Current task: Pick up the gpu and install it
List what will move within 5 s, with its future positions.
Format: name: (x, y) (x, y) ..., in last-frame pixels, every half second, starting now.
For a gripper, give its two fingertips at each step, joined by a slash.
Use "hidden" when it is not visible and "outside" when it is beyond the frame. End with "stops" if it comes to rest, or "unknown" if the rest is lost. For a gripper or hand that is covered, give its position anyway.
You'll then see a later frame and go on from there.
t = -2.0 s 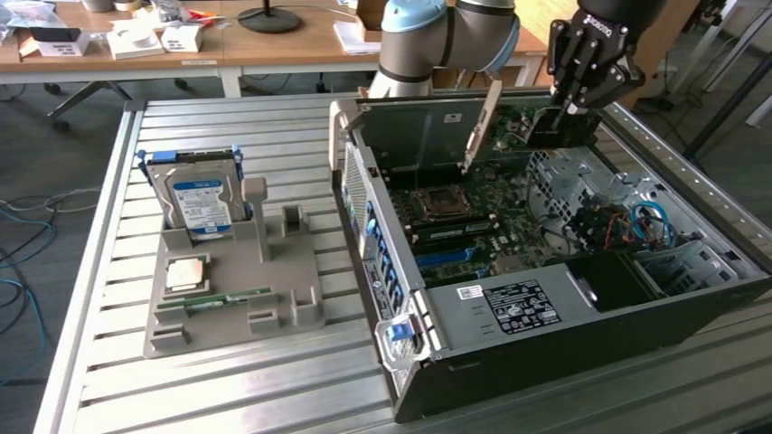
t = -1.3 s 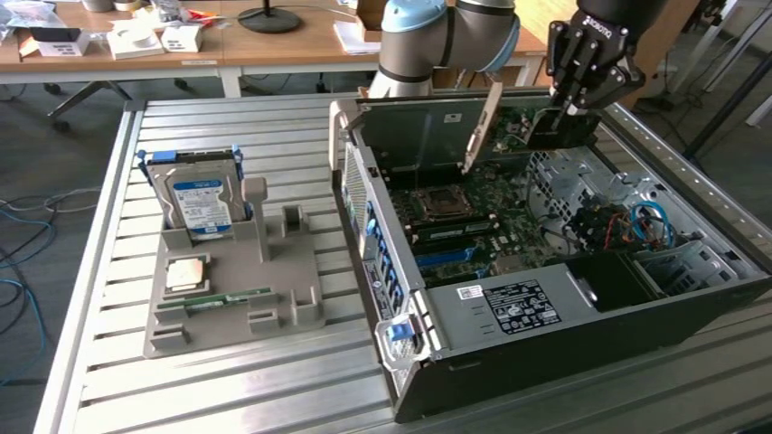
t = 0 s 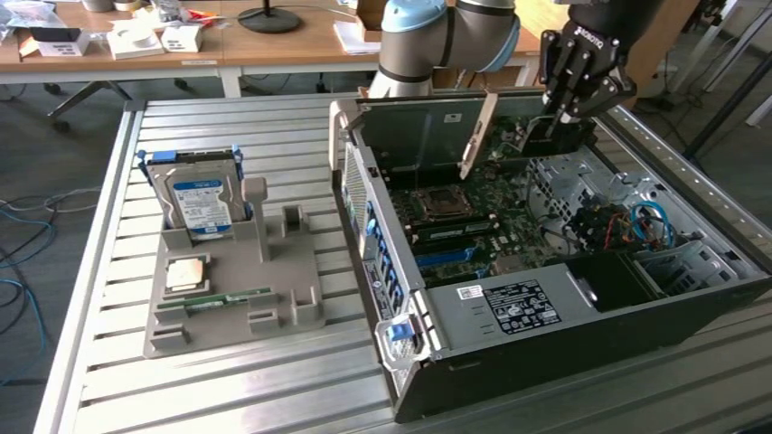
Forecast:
graphics card with metal bracket: (527, 133) (525, 135) (523, 137) (522, 139) (521, 140) (520, 141) (518, 142) (516, 143) (511, 145) stops
gripper: (546, 125)/(553, 133) (543, 128)/(550, 137) (542, 128)/(550, 137) (543, 130)/(550, 138) (542, 131)/(549, 140) (541, 133)/(548, 141) (541, 133)/(548, 141) (538, 135)/(545, 144) (533, 139)/(540, 147) stops

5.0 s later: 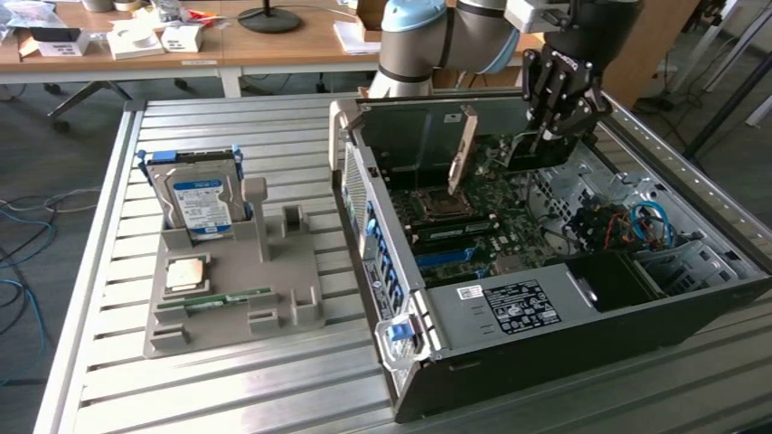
graphics card with metal bracket: (508, 148) (504, 152) (501, 155) (499, 156) (498, 157) (496, 158) (494, 160) (492, 163) (491, 166) stops
gripper: (531, 141)/(538, 149) (527, 144)/(534, 152) (522, 149)/(529, 157) (519, 151)/(526, 159) (518, 152)/(525, 160) (518, 152)/(524, 161) (516, 154)/(523, 163) (515, 158)/(521, 166) (512, 161)/(518, 170) stops

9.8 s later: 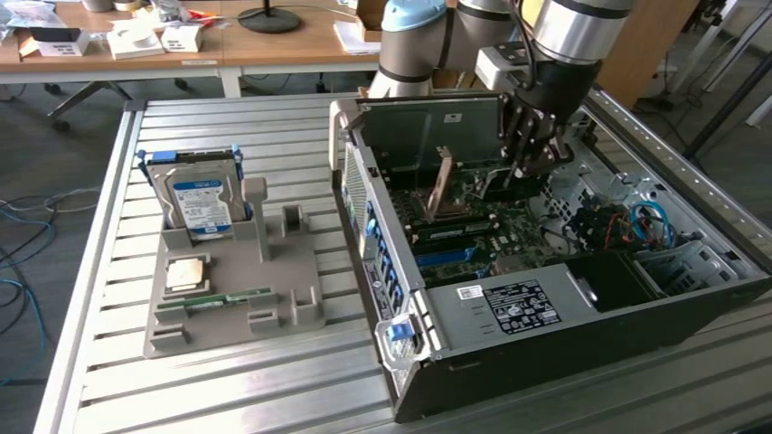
graphics card with metal bracket: (484, 182) (482, 185) (481, 188) (482, 190) (482, 192) (482, 194) stops
gripper: (505, 176)/(511, 185) (504, 180)/(509, 189) (504, 181)/(509, 190) (506, 184)/(511, 193) (506, 185)/(512, 194) (505, 188)/(511, 197) stops

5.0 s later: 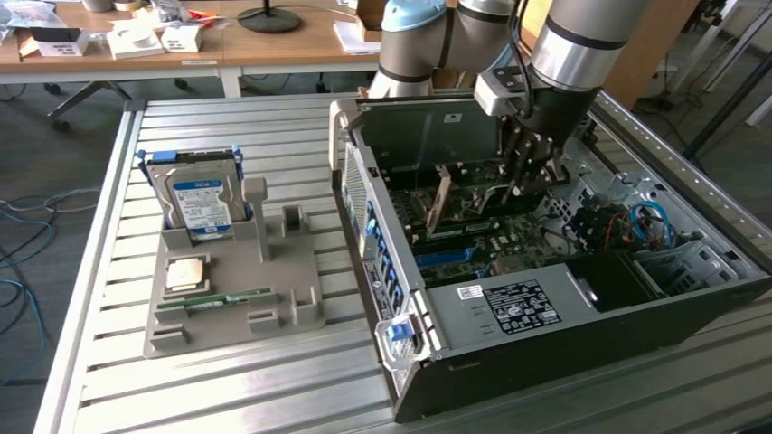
graphics card with metal bracket: (481, 199) (481, 200) (477, 201) (474, 202) (472, 203) (472, 205) (472, 205) (471, 206) (470, 208) stops
gripper: (504, 192)/(509, 201) (504, 193)/(509, 202) (500, 194)/(506, 203) (498, 194)/(503, 203) (496, 197)/(501, 206) (495, 198)/(501, 207) (495, 198)/(501, 207) (495, 198)/(501, 207) (494, 200)/(500, 209) stops

